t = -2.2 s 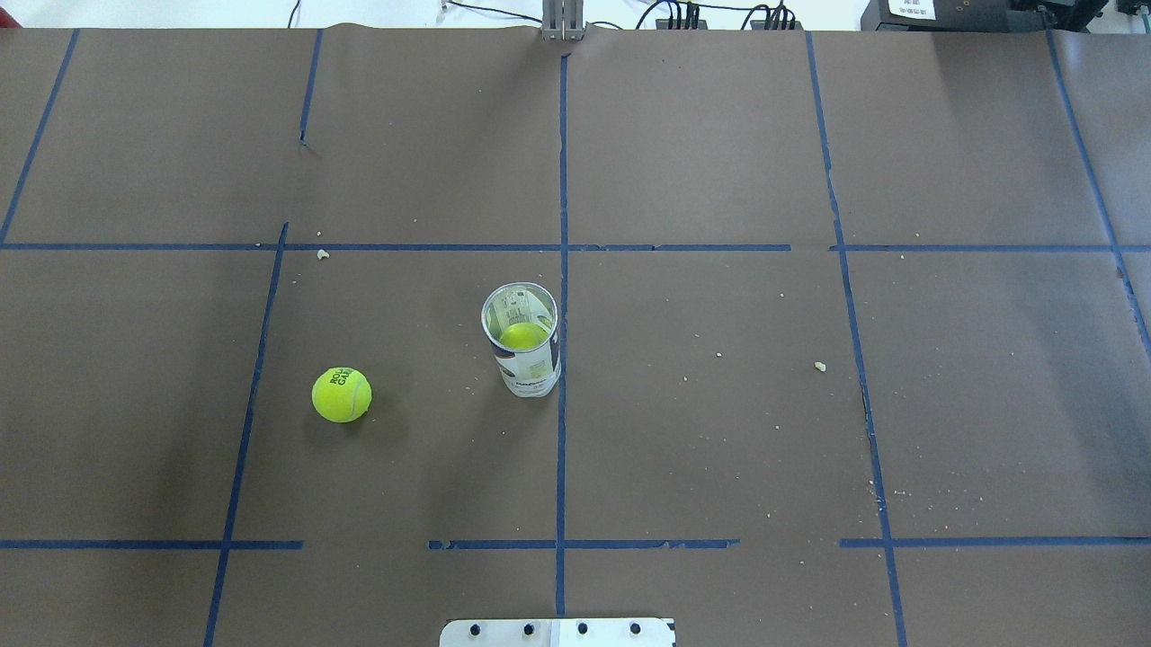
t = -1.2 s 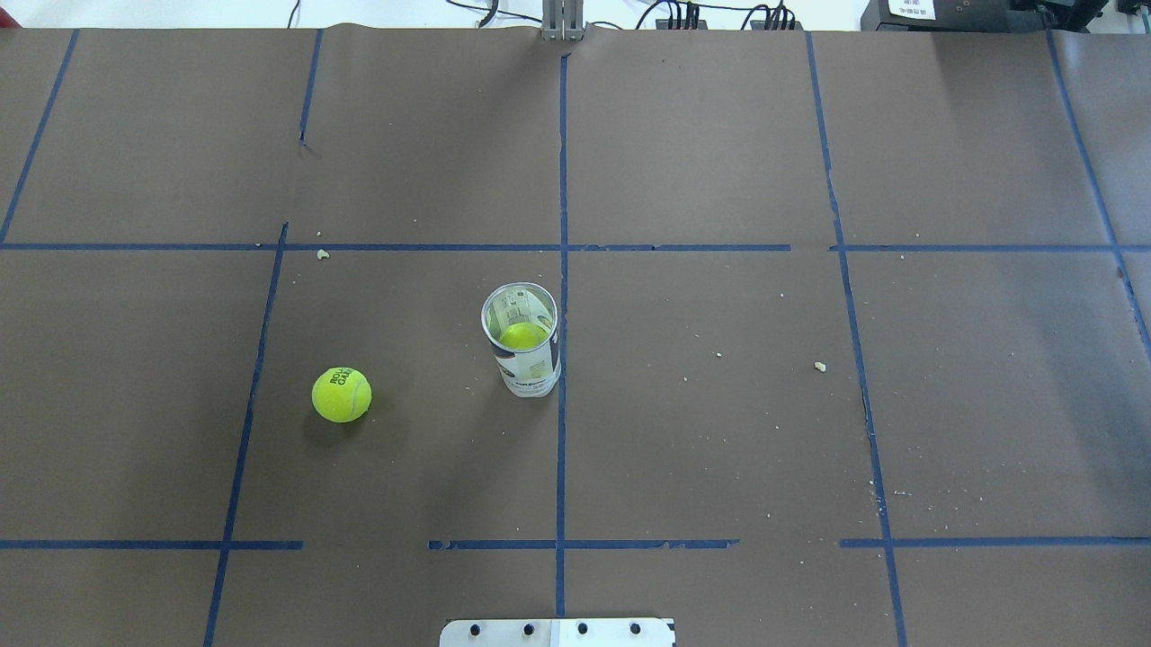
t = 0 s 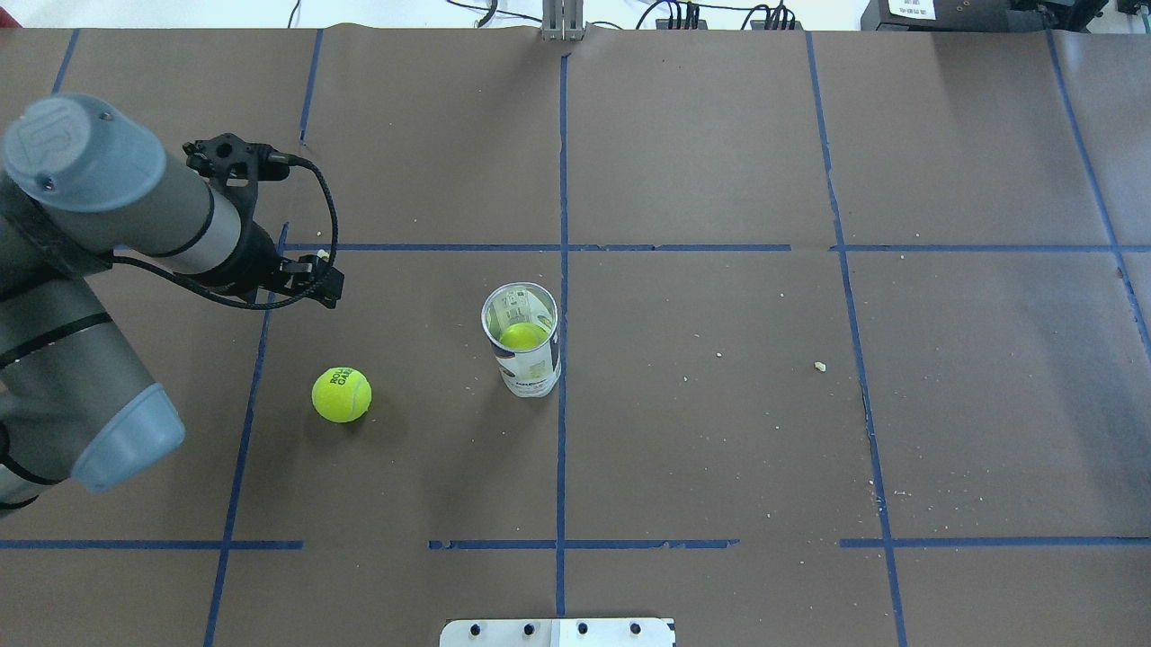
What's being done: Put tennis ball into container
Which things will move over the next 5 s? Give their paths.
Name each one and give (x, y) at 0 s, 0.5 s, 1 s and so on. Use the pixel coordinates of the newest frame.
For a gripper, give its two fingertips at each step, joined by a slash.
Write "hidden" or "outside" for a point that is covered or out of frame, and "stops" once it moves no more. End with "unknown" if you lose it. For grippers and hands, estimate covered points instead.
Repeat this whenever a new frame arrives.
yellow tennis ball: (342, 394) (342, 394) (342, 394) (342, 394) (342, 394) (342, 394) (342, 388) (315, 341) (363, 296) (450, 271) (520, 297)
robot's left gripper: (256, 292)/(329, 298) (293, 331)/(364, 334) (304, 354)/(374, 356) (298, 375)/(366, 378) (304, 385)/(371, 387) (311, 391)/(377, 393) (325, 390)/(372, 392) (293, 342)/(345, 343) (283, 294)/(348, 293) (425, 274)/(491, 266) (496, 304)/(558, 296)

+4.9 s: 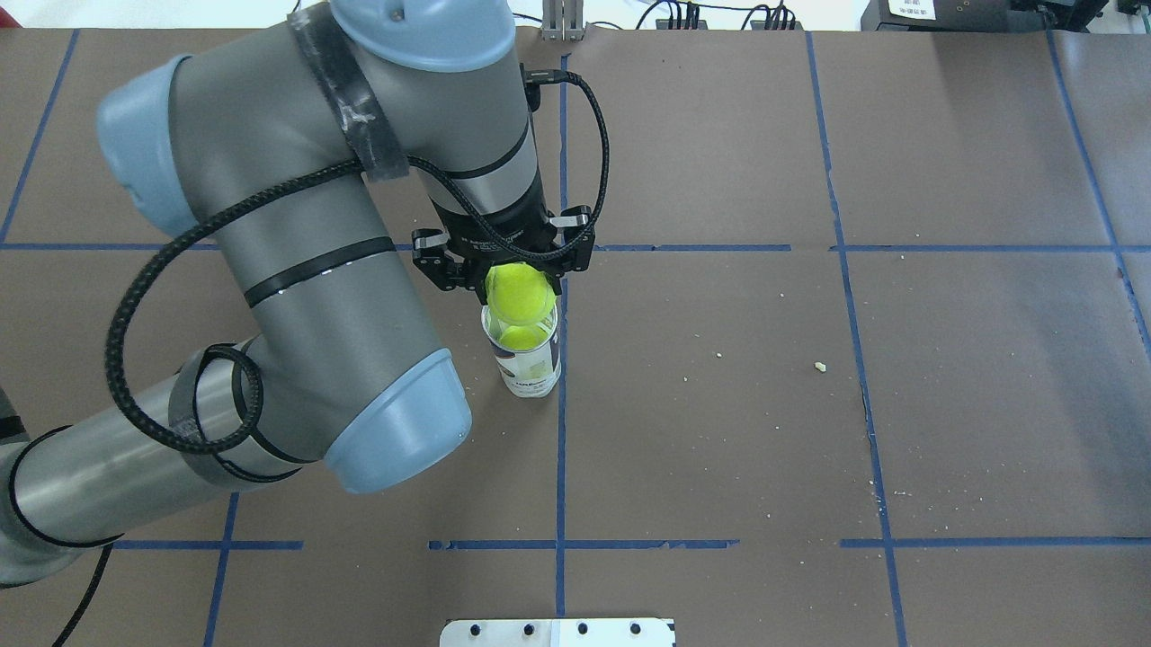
yellow tennis ball: (520, 291) (520, 313) (517, 317) stops
robot's left gripper: (488, 295)/(551, 287) (490, 314)/(552, 306) (483, 317)/(543, 309) (468, 315)/(554, 305) (456, 311)/(545, 303) (309, 203)/(394, 216) (15, 111)/(102, 129) outside outside outside outside

